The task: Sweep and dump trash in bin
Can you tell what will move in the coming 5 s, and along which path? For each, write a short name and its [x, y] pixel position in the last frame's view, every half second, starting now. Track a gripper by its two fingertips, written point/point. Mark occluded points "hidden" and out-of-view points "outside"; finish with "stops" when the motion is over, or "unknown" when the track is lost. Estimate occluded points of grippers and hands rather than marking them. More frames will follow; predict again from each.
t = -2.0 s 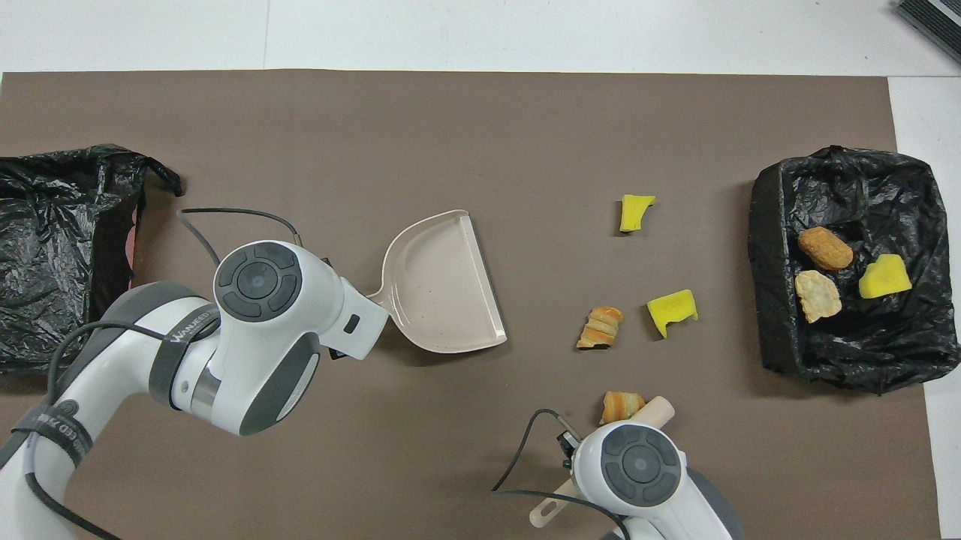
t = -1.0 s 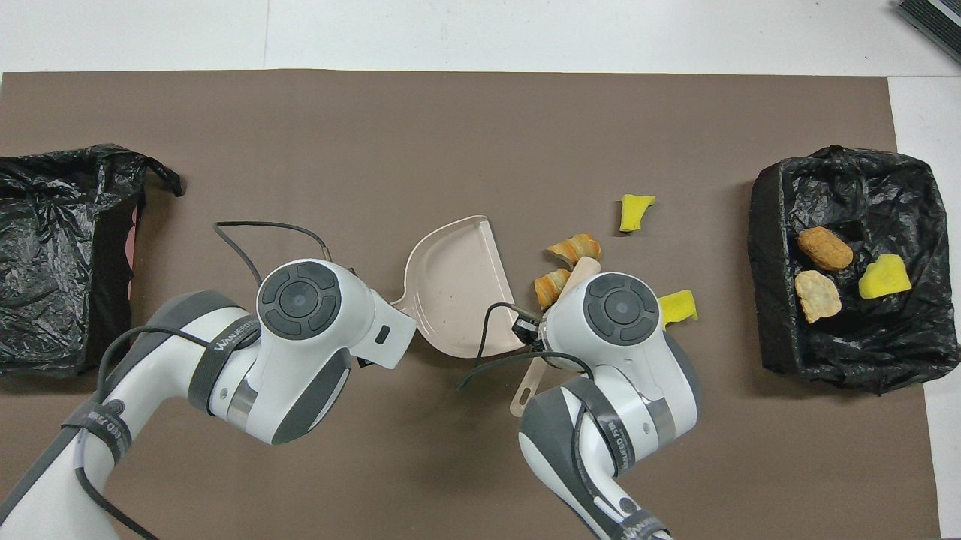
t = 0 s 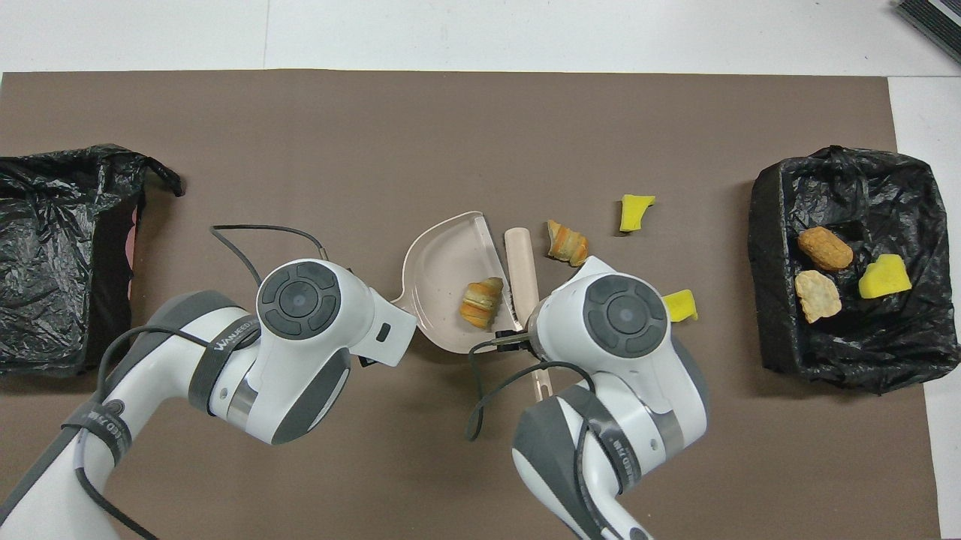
beige dustpan: [447, 287] [447, 284] [447, 279] [446, 275] [445, 272] [444, 272] [443, 270] [450, 276] [465, 295] [476, 323] [484, 332]
beige hand brush: [530, 315] [609, 275] [688, 259] [688, 257] [599, 273] [533, 296] [537, 296] [572, 287] [614, 278] [714, 291] [729, 334]
striped pastry piece: [480, 301] [482, 297] [480, 291] [479, 285] [472, 285] [451, 290] [435, 289] [441, 293] [454, 310] [466, 336] [473, 344]
striped pastry piece: [566, 241] [566, 241] [566, 241] [566, 241] [539, 255] [484, 277] [466, 278] [472, 282] [486, 301] [499, 329] [508, 338]
yellow sponge scrap: [637, 213] [637, 213] [637, 213] [620, 215] [561, 231] [496, 254] [482, 257] [491, 264] [509, 286] [521, 315] [530, 325]
robot's left gripper: [369, 327]/[363, 308] [372, 327]/[365, 309] [373, 327]/[365, 309] [375, 323]/[366, 305] [374, 322]/[365, 305] [371, 322]/[362, 304] [371, 321]/[362, 304] [375, 318]/[365, 300] [386, 333]/[380, 314] [395, 355]/[390, 336] [407, 364]/[402, 345]
robot's right gripper: [538, 338]/[522, 340] [621, 296]/[605, 298] [725, 270]/[709, 272] [703, 278]/[688, 280] [599, 285]/[584, 288] [537, 318]/[523, 322] [551, 316]/[537, 320] [575, 308]/[559, 312] [628, 296]/[611, 299] [730, 306]/[714, 310] [753, 357]/[736, 359]

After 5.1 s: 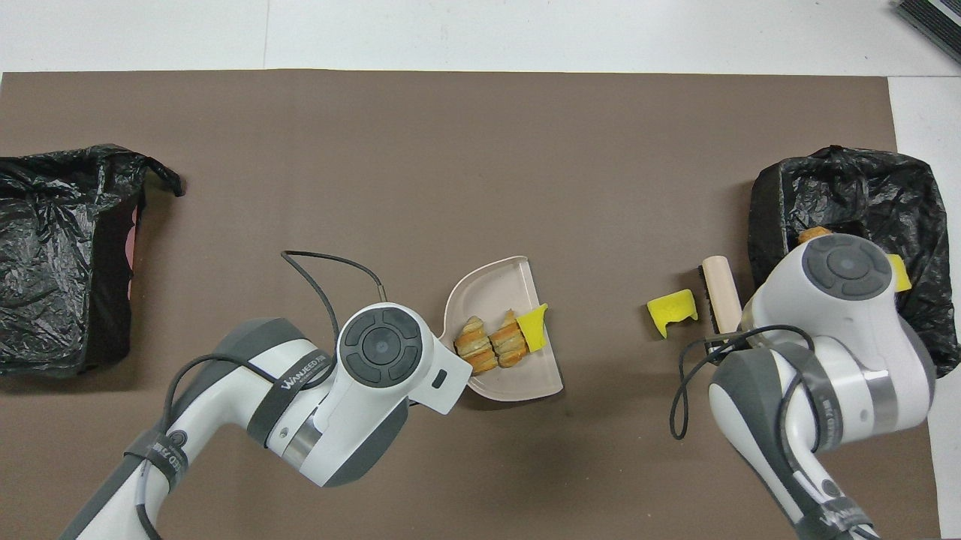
beige dustpan: [485, 333] [484, 333] [481, 330] [472, 317] [461, 302] [436, 282] [424, 276] [414, 270] [398, 262] [314, 220] [191, 206]
beige hand brush: [731, 341] [675, 353] [602, 351] [550, 348] [539, 338] [521, 340] [507, 358] [494, 378] [479, 402] [453, 470] [450, 495]
striped pastry piece: [475, 345] [474, 345] [472, 343] [463, 329] [452, 318] [428, 303] [416, 297] [404, 292] [388, 284] [308, 243] [189, 224]
striped pastry piece: [509, 339] [508, 339] [505, 337] [482, 340] [469, 332] [453, 301] [442, 292] [432, 285] [416, 275] [334, 224] [211, 198]
yellow sponge scrap: [532, 327] [531, 327] [527, 325] [506, 316] [493, 303] [466, 279] [454, 271] [443, 263] [426, 252] [338, 196] [215, 166]
larger yellow sponge scrap: [671, 310] [630, 315] [566, 317] [517, 333] [505, 329] [482, 319] [470, 312] [458, 305] [442, 293] [371, 234] [251, 200]
robot's left gripper: [407, 364]/[402, 345] [405, 364]/[400, 344] [405, 364]/[400, 345] [399, 360]/[391, 341] [392, 355]/[383, 337] [369, 340]/[358, 324] [362, 344]/[351, 328] [353, 345]/[340, 329] [330, 329]/[316, 314] [259, 300]/[240, 289] [143, 293]/[122, 285]
robot's right gripper: [747, 361]/[730, 362] [686, 372]/[670, 374] [617, 365]/[602, 367] [556, 370]/[541, 372] [547, 362]/[532, 365] [529, 366]/[514, 369] [513, 375]/[497, 378] [500, 402]/[483, 403] [490, 424]/[472, 425] [461, 498]/[444, 498] [459, 523]/[442, 523]

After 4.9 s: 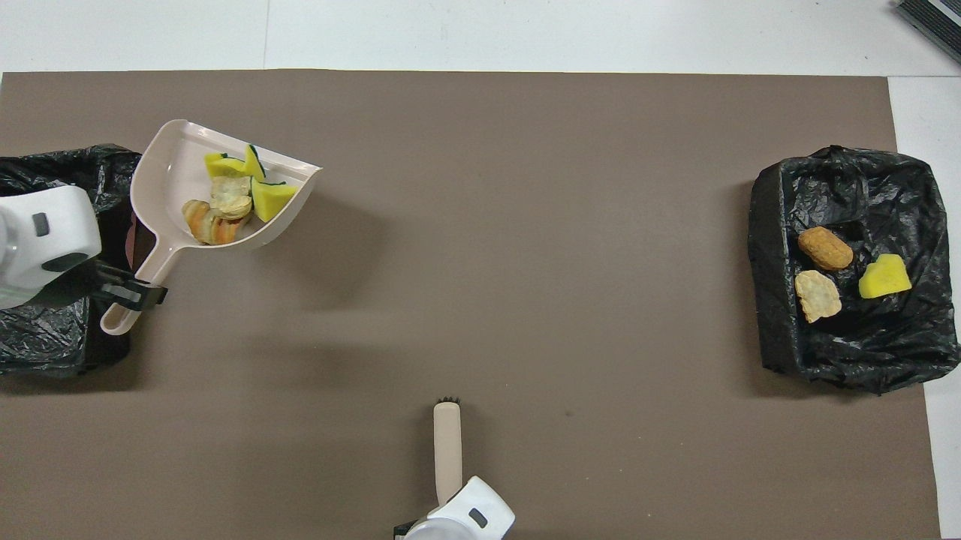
beige dustpan: [212, 206] [69, 213] [0, 237] hidden hidden hidden [51, 174] [208, 141] [380, 165] [450, 189] [452, 206]
beige hand brush: [449, 495] [457, 495] [448, 480] [448, 466] stops
striped pastry piece: [209, 224] [78, 229] hidden hidden [18, 255] [15, 260] [15, 260] [15, 260] hidden [15, 260] [15, 260]
striped pastry piece: [231, 197] [87, 208] [5, 229] hidden [65, 224] [65, 225] [65, 225] [65, 225] hidden [65, 225] [65, 225]
yellow sponge scrap: [234, 165] [99, 173] [15, 197] hidden [18, 215] [20, 218] [20, 218] hidden hidden [20, 218] [20, 218]
larger yellow sponge scrap: [272, 199] [129, 210] [37, 245] [21, 266] [65, 276] [65, 278] [65, 278] [65, 278] hidden [65, 278] [65, 278]
robot's left gripper: [160, 292]/[139, 284] outside outside outside outside outside outside [152, 234]/[126, 221] [363, 244]/[341, 236] [429, 250]/[409, 246] [450, 267]/[431, 266]
robot's right gripper: [458, 521]/[442, 521] [467, 518]/[451, 518] [456, 503]/[441, 503] [459, 488]/[443, 489] [467, 450]/[431, 449] [579, 329]/[520, 314] [715, 267]/[646, 243] [838, 261]/[756, 237] [860, 272]/[772, 250] [888, 260]/[796, 242] [872, 245]/[784, 239]

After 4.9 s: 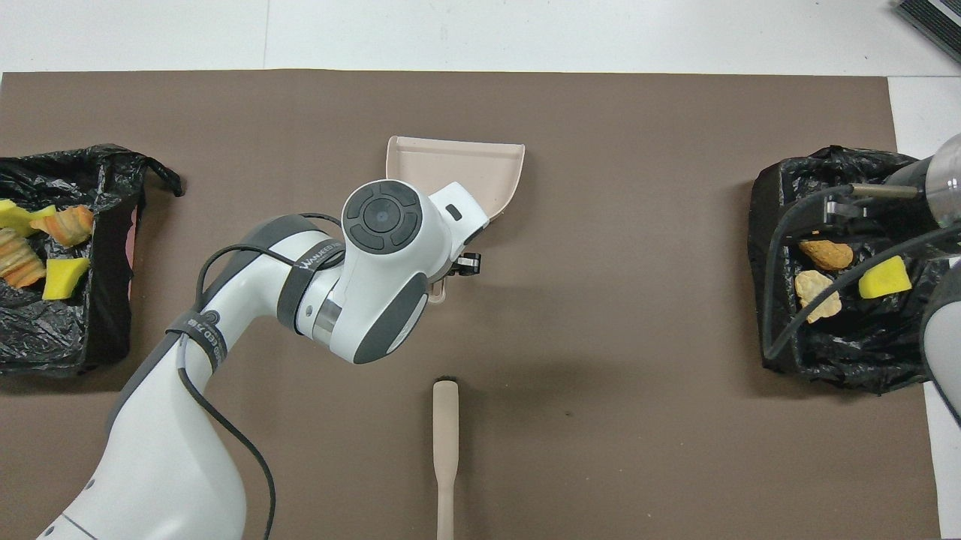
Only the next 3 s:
robot's left gripper: [449, 266]/[430, 264] [459, 262]/[416, 262] [380, 240]/[322, 241] [237, 240]/[170, 235] [174, 257]/[93, 250] [109, 267]/[13, 262] [97, 295]/outside

